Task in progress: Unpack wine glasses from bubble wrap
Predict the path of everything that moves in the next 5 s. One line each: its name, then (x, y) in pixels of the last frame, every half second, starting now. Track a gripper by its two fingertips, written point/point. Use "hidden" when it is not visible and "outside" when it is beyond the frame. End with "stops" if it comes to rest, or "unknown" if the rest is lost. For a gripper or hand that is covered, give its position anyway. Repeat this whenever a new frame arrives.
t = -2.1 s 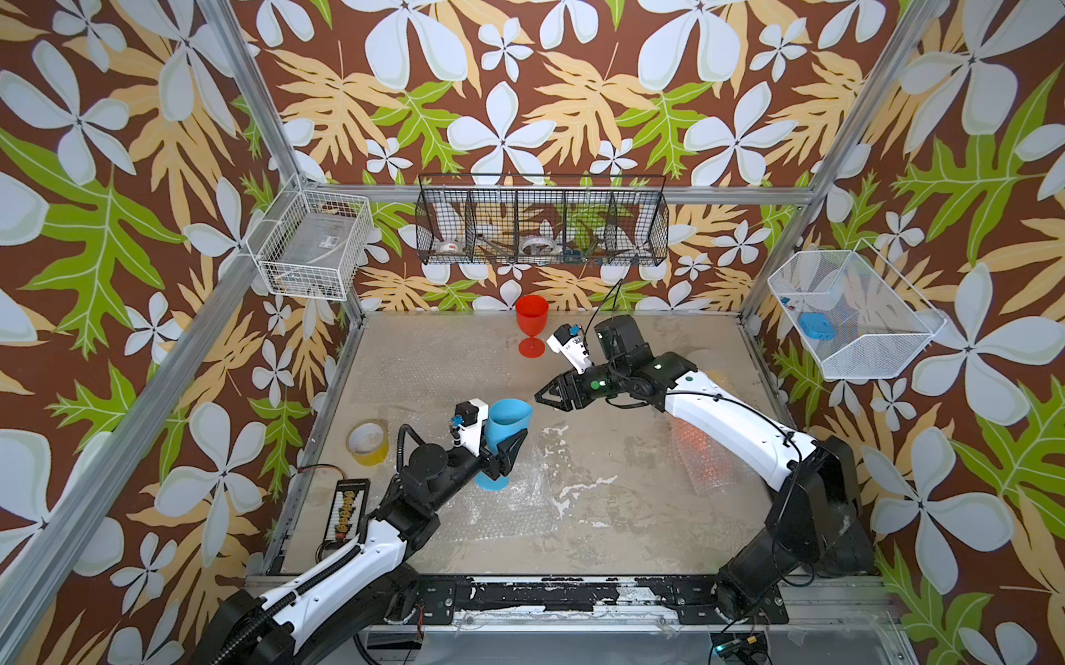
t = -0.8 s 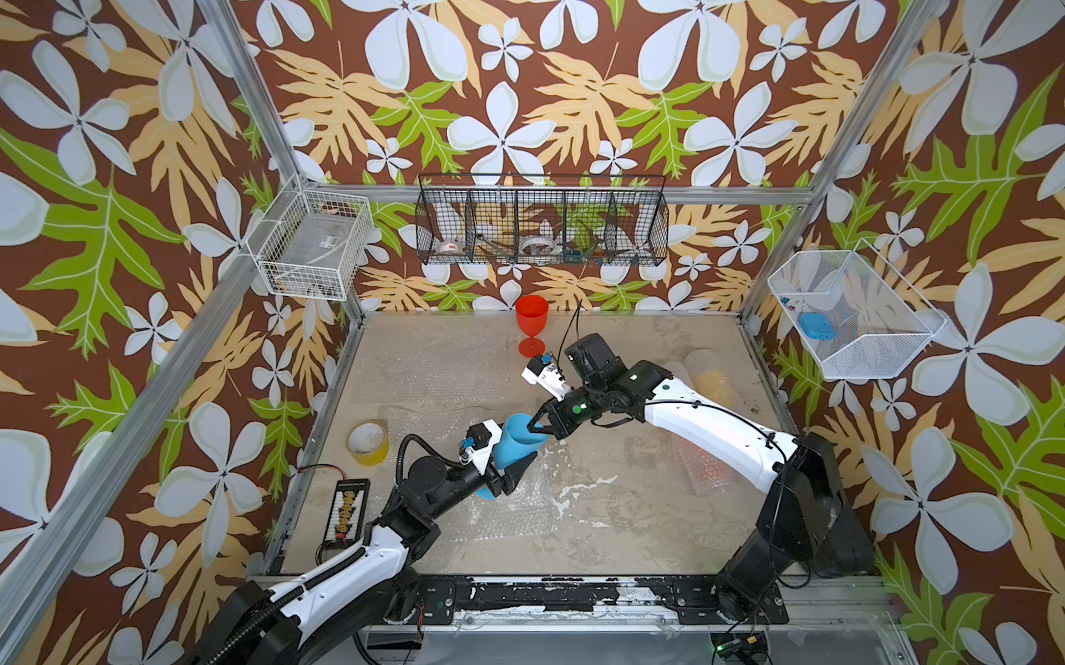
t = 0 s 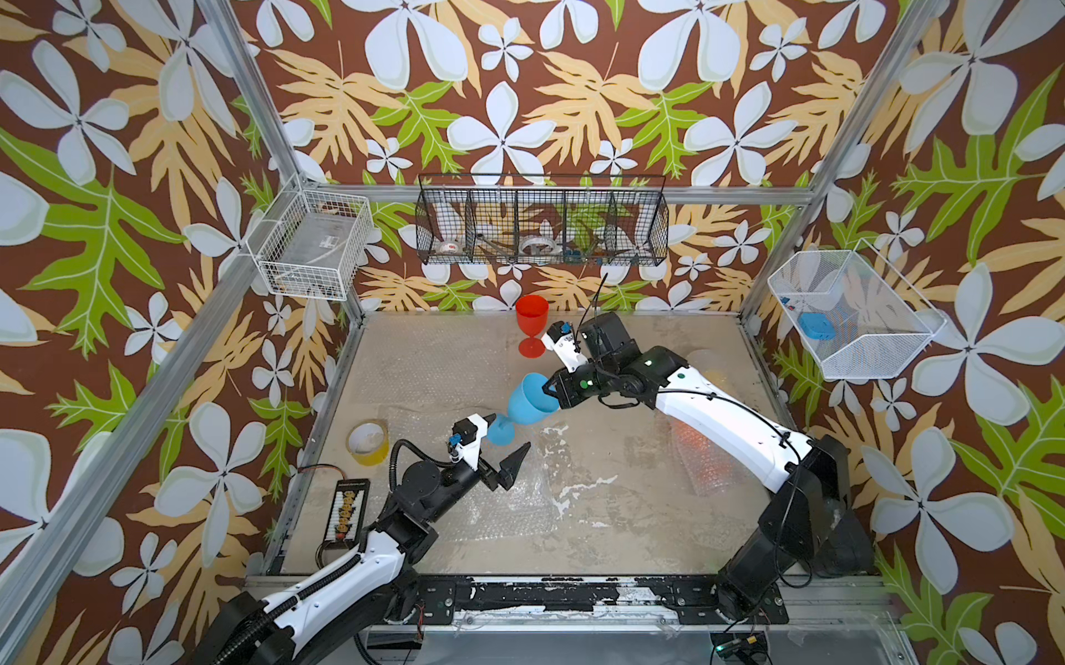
blue wine glass: (524, 404) (531, 351) (536, 351) (532, 357) (526, 355) stops
robot's left gripper: (495, 416)/(528, 443) (481, 413)/(518, 429) (462, 412)/(501, 419) stops
robot's right gripper: (544, 390)/(544, 390) (548, 340)/(549, 339) (550, 338)/(551, 337) (547, 344)/(548, 344) (539, 345)/(548, 341) (531, 338)/(544, 332) (551, 399)/(563, 394) (559, 496)/(570, 491) (525, 531)/(534, 524) (520, 539)/(529, 532) (519, 558)/(527, 549)

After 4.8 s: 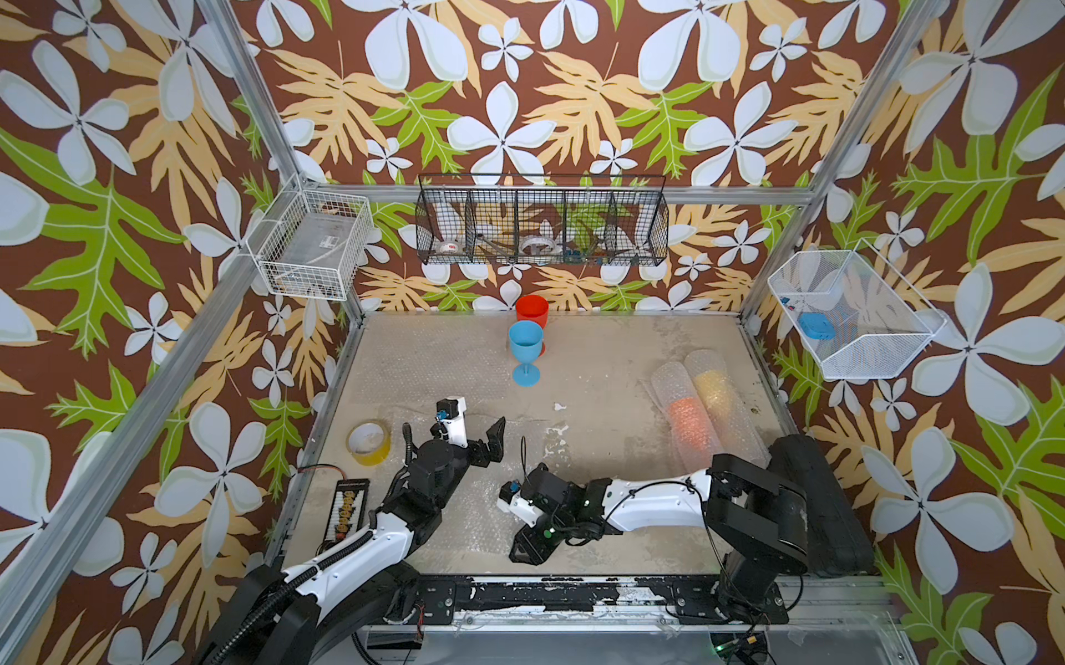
orange wine glass: (694, 432) (694, 432) (694, 432) (694, 432) (693, 432) (687, 431) (668, 430) (653, 429) stops
clear bubble wrap sheet: (691, 427) (691, 427) (691, 427) (691, 427) (689, 427) (684, 426) (664, 425) (649, 425) stops
robot's left gripper: (463, 415)/(502, 419) (464, 415)/(502, 419) (482, 409)/(517, 413) (528, 408)/(559, 414) (538, 414)/(568, 420) (539, 414)/(569, 420) (548, 413)/(577, 420) (597, 425)/(624, 433) (620, 436)/(645, 442) (622, 439)/(638, 442) (625, 439)/(635, 441)
robot's right gripper: (512, 559)/(521, 550) (519, 528)/(528, 519) (636, 413)/(648, 414) (683, 410)/(705, 417) (681, 421)/(711, 429) (672, 429)/(702, 435) (656, 429)/(680, 433) (644, 429)/(667, 434) stops

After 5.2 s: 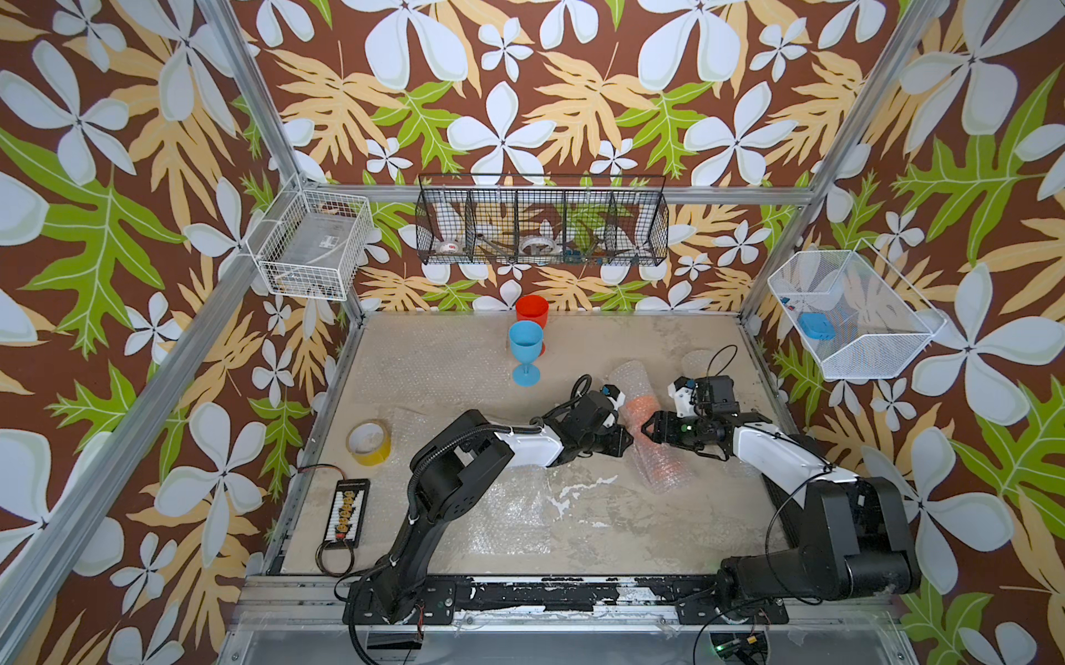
orange wine glass: (647, 429) (640, 426) (627, 429) (621, 429) stops
clear bubble wrap sheet: (644, 426) (635, 423) (622, 423) (618, 424) stops
robot's left gripper: (627, 439)/(633, 441) (626, 434)/(627, 435) (607, 441)/(608, 441) (596, 437)/(597, 437) (591, 428)/(605, 432) (587, 423)/(601, 427) (593, 425)/(607, 430) (596, 426)/(600, 427) (596, 427)/(597, 427) (590, 424)/(591, 424) (585, 423)/(586, 423)
robot's right gripper: (642, 430)/(664, 436) (640, 426)/(661, 431) (617, 431)/(641, 432) (614, 437)/(632, 437) (617, 438)/(633, 438) (616, 438)/(633, 437) (617, 437)/(633, 437) (619, 438)/(630, 438) stops

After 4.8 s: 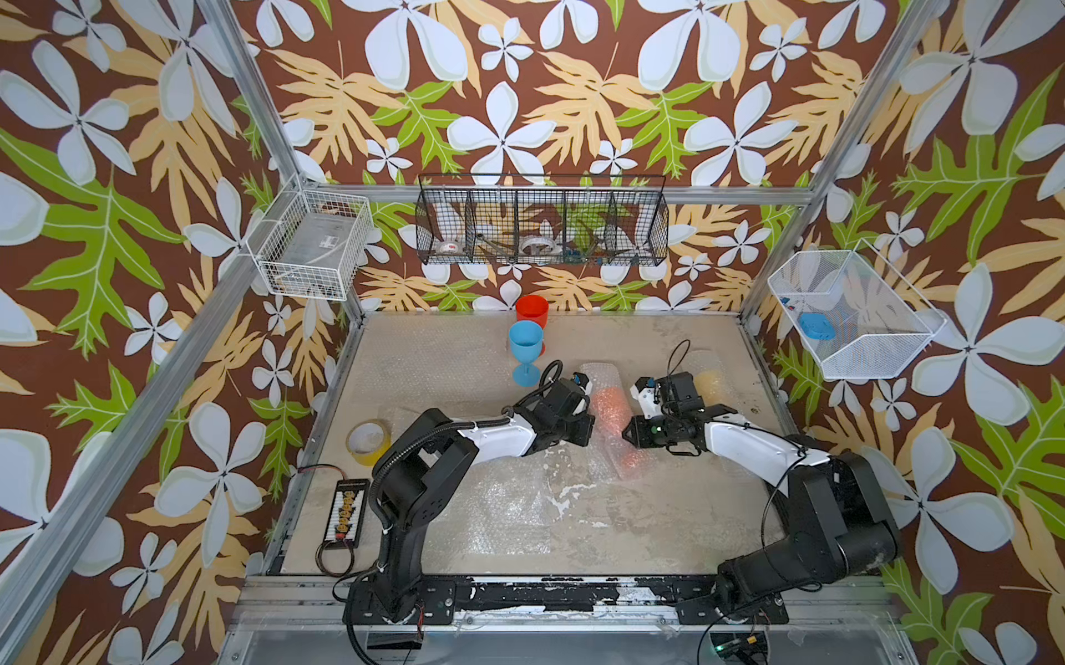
orange wine glass: (617, 422) (619, 423) (621, 424) (625, 426) (627, 422) (624, 392) (622, 354) (621, 351) (623, 350) (634, 351) (635, 351)
clear bubble wrap sheet: (612, 421) (615, 421) (618, 421) (620, 421) (622, 416) (621, 387) (619, 349) stops
robot's left gripper: (587, 424)/(588, 425) (581, 422)/(582, 422) (584, 420)/(585, 420) (588, 419)/(589, 419) (594, 415)/(595, 415) (612, 374)/(613, 375) (605, 338)/(607, 338) (598, 327)/(599, 327) (594, 329)/(595, 328) (590, 332)/(591, 332) (585, 331)/(586, 331)
robot's right gripper: (624, 436)/(630, 436) (628, 437)/(634, 437) (628, 432)/(644, 432) (618, 423)/(643, 422) (620, 430)/(640, 429) (621, 394)/(640, 395) (617, 354)/(634, 355) (616, 340)/(631, 342) (626, 342)/(633, 343) (644, 346)/(650, 347) (652, 345)/(660, 347)

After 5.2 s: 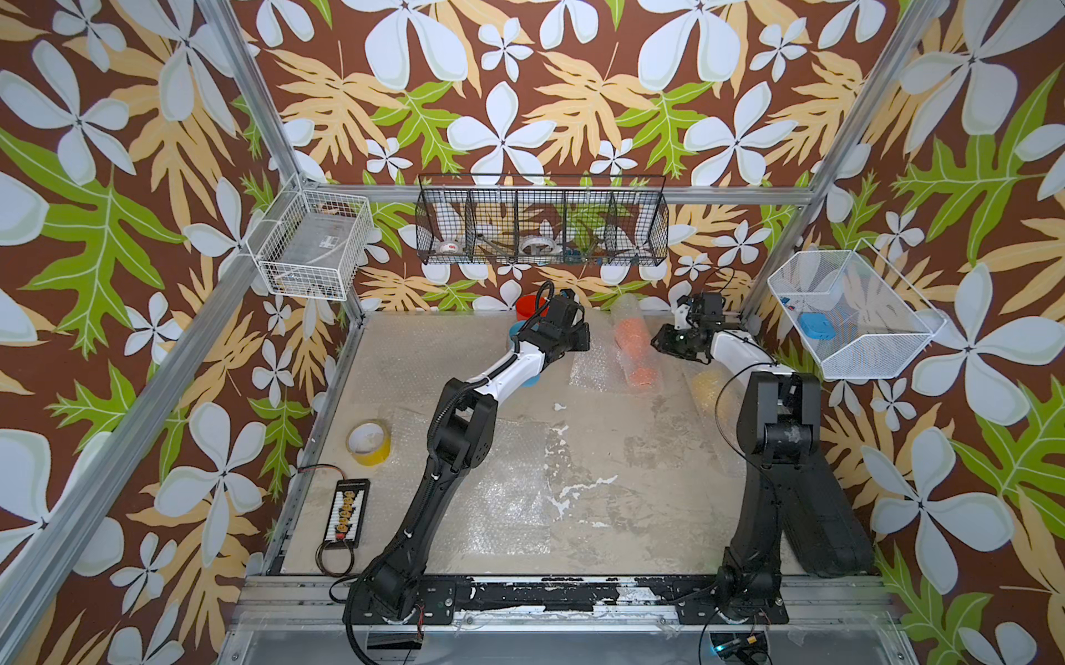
clear bubble wrap sheet: (621, 347) (617, 349) (616, 349) (617, 349) (619, 349) (627, 347) (632, 348) (637, 351) stops
robot's left gripper: (583, 333)/(585, 333) (582, 323)/(596, 322) (590, 349)/(601, 349) (586, 360)/(597, 358) (581, 362)/(592, 360) (580, 363)/(591, 362) (579, 364)/(589, 363) (579, 363)/(590, 362) (584, 354)/(596, 353) (573, 356)/(586, 356) (569, 358)/(581, 358)
robot's right gripper: (651, 342)/(661, 345) (635, 340)/(647, 342) (618, 345)/(633, 344) (625, 351)/(629, 351) (637, 348)/(638, 348) (650, 345)/(651, 345) (663, 341)/(664, 342) (670, 337)/(678, 342) (632, 376)/(642, 378) (606, 382)/(615, 383) (596, 369)/(606, 371)

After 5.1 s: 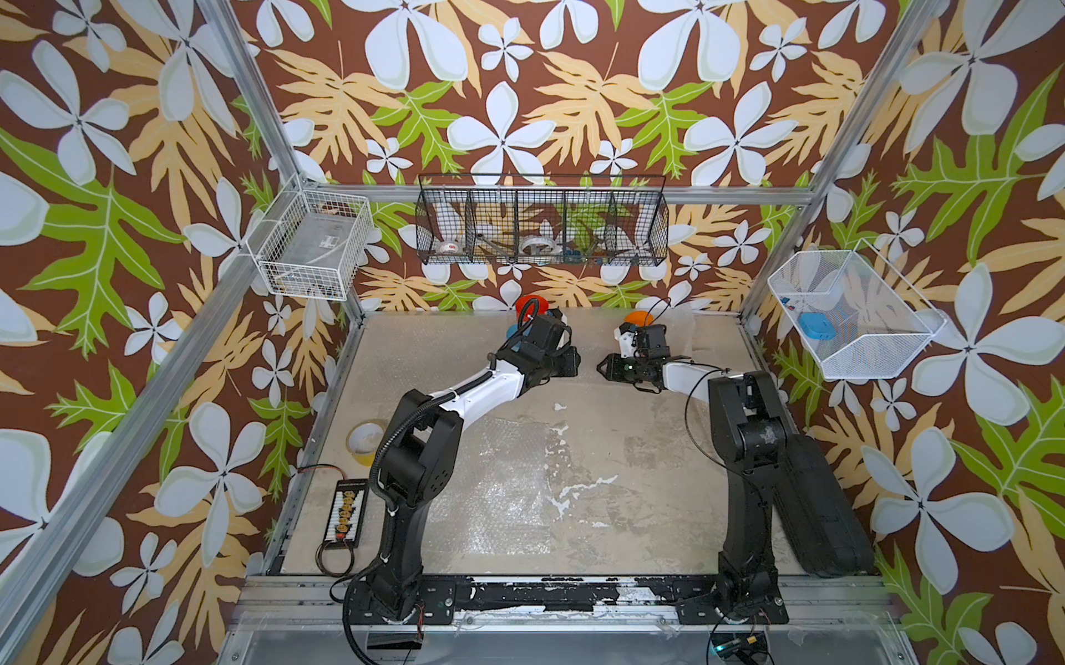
orange wine glass: (639, 341) (639, 341) (639, 341) (639, 341) (639, 341) (642, 341) (646, 342) (641, 358) (629, 387) (618, 405) (613, 403)
robot's left gripper: (568, 360)/(580, 359) (565, 366)/(578, 366) (559, 368)/(572, 368) (549, 374)/(563, 375) (545, 372)/(559, 373) (544, 372)/(558, 373) (544, 374)/(558, 375) (554, 375)/(568, 376) (556, 364)/(569, 362) (560, 374)/(571, 369) (563, 387)/(573, 381)
robot's right gripper: (597, 368)/(606, 369) (616, 348)/(634, 349) (622, 337)/(653, 338) (623, 331)/(653, 332) (622, 332)/(652, 333) (626, 332)/(648, 332) (628, 327)/(650, 328) (629, 340)/(652, 342) (601, 386)/(622, 380) (591, 402)/(610, 384) (587, 401)/(605, 380)

